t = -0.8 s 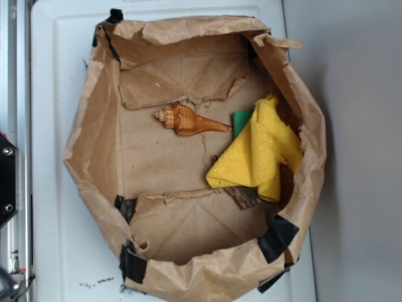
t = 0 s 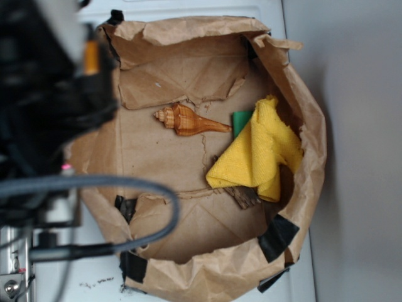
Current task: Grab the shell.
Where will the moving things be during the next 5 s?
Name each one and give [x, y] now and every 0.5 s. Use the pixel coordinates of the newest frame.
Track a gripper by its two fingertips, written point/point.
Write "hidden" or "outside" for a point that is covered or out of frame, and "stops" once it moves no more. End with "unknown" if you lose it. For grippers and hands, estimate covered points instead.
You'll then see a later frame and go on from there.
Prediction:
orange spiral seashell: [189, 121] hidden hidden hidden [189, 121] [189, 121] [192, 116] [196, 109] [201, 103] [197, 112] [192, 123]
black robot gripper: [53, 165]/[60, 104] [153, 159]/[166, 101] [185, 153]/[201, 98] [201, 147]/[219, 95] [205, 142]/[223, 95] [190, 137]/[206, 99] [192, 131]/[205, 96] [197, 126]/[209, 92] [203, 120]/[213, 88] [202, 130]/[212, 98] [199, 142]/[210, 108]

